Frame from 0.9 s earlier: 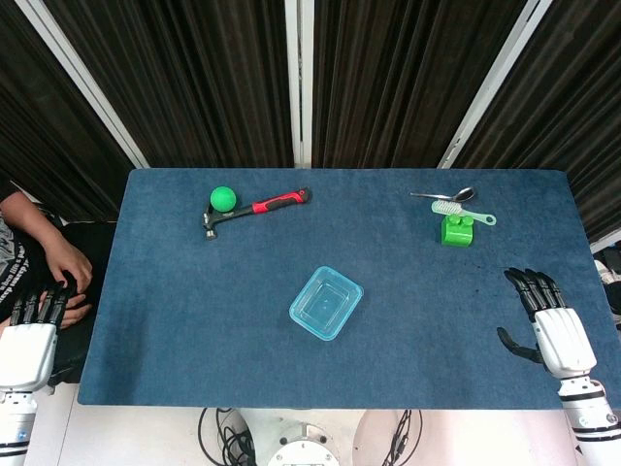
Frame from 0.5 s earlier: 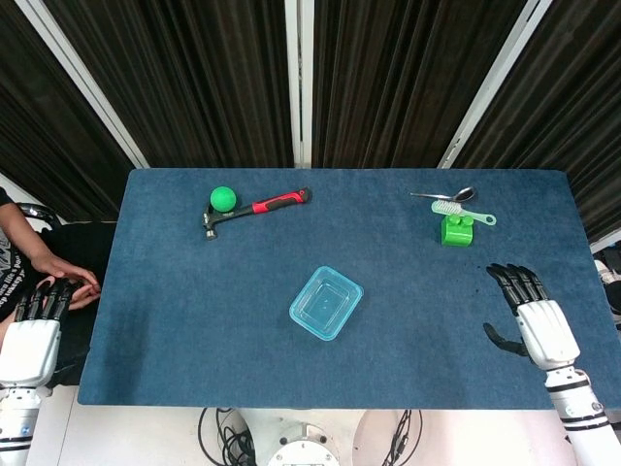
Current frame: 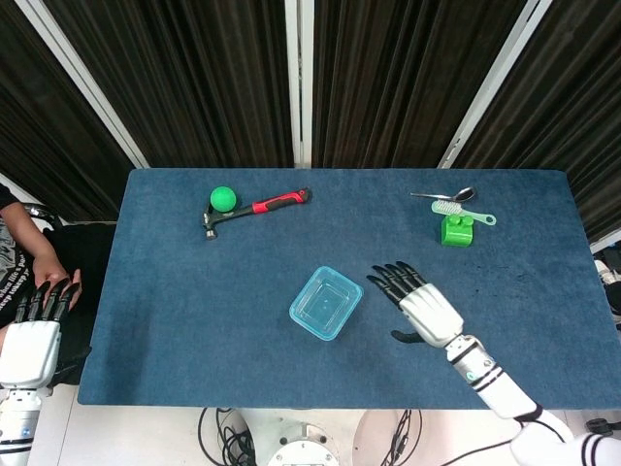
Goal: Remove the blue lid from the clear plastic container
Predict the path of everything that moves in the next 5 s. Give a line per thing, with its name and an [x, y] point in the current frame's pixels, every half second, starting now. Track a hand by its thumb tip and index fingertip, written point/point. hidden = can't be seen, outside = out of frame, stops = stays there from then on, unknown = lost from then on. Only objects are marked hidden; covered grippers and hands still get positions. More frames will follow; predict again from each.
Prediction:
blue plastic lid: [326, 303] [313, 301] [301, 294] [299, 293] [299, 293] [299, 293] [301, 292] stops
clear plastic container: [326, 305] [313, 303] [301, 296] [299, 295] [299, 295] [299, 295] [301, 294] stops
left robot hand: [90, 349]/[78, 283] [88, 354]/[75, 288] [89, 352]/[68, 289] [144, 330]/[154, 268] [234, 324]/[266, 267] [273, 324]/[306, 267] [278, 320]/[307, 263] [283, 318]/[310, 262] [288, 317]/[314, 263] stops
right robot hand: [392, 333]/[367, 277] [325, 327]/[289, 278] [288, 324]/[254, 274] [368, 302]/[353, 243] [437, 300]/[437, 240] [446, 304]/[448, 245] [430, 316]/[425, 258] [397, 321]/[385, 268] [361, 322]/[344, 276] [337, 323]/[317, 281] [330, 325]/[307, 284]

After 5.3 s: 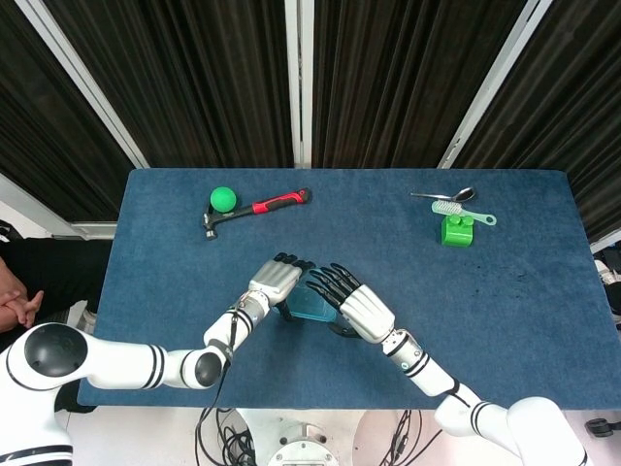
blue plastic lid: [306, 293] [307, 292] [307, 291] [306, 290] [306, 290] [307, 288] [315, 283] [333, 262] [379, 233] [412, 233] [418, 254]
clear plastic container: [306, 295] [306, 295] [306, 295] [305, 295] [305, 296] [307, 295] [318, 293] [337, 297] stops
left robot hand: [290, 319]/[315, 265] [290, 318]/[314, 265] [291, 318]/[314, 265] [291, 319]/[315, 265] [289, 321]/[316, 263] [280, 317]/[310, 258] [254, 310]/[273, 248] [227, 298]/[238, 234] [199, 290]/[203, 226] [151, 293]/[143, 228] [91, 307]/[67, 241]
right robot hand: [329, 324]/[306, 282] [327, 321]/[308, 279] [329, 319]/[310, 277] [330, 316]/[311, 280] [332, 312]/[313, 294] [334, 308]/[319, 296] [331, 301]/[319, 291] [349, 270]/[339, 262] [394, 234]/[386, 227] [406, 242]/[410, 201] [466, 271]/[468, 225]

